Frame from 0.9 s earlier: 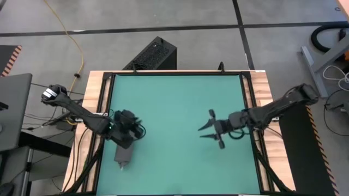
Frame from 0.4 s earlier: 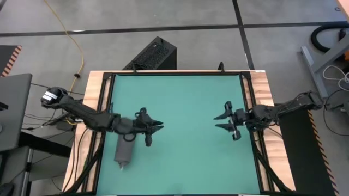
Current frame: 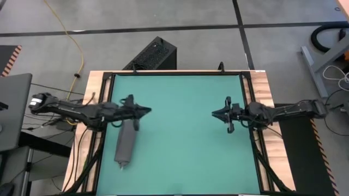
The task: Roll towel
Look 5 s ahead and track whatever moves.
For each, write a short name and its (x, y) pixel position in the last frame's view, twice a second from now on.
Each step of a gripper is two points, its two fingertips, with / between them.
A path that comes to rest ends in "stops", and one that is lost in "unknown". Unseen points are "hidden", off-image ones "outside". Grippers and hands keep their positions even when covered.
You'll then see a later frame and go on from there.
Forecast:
robot's left gripper: (153, 110)/(153, 110) (138, 107)/(138, 107) (136, 111)/(136, 111) (137, 112)/(137, 112) (138, 115)/(138, 115) stops

